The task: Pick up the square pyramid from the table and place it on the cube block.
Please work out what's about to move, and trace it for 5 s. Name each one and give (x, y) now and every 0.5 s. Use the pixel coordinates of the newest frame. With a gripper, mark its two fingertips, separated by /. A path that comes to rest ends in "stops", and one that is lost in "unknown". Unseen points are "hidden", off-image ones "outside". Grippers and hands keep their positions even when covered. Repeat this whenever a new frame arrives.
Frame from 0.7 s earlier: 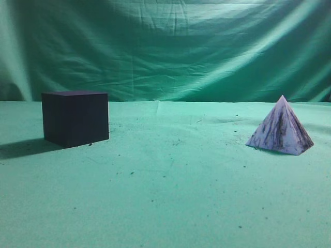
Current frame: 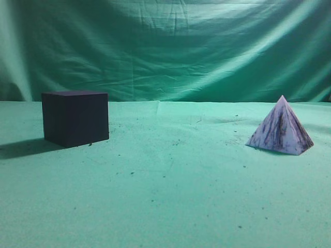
marbled purple square pyramid: (281, 131) (281, 131) (281, 131) (281, 131) (280, 131) (280, 131) (279, 130) (261, 100) (128, 20) (77, 64) (73, 71)
black robot gripper: outside outside outside outside outside outside (260, 149)/(299, 138) (252, 117)/(278, 107) (113, 30)/(146, 26) (61, 78)/(101, 74) outside

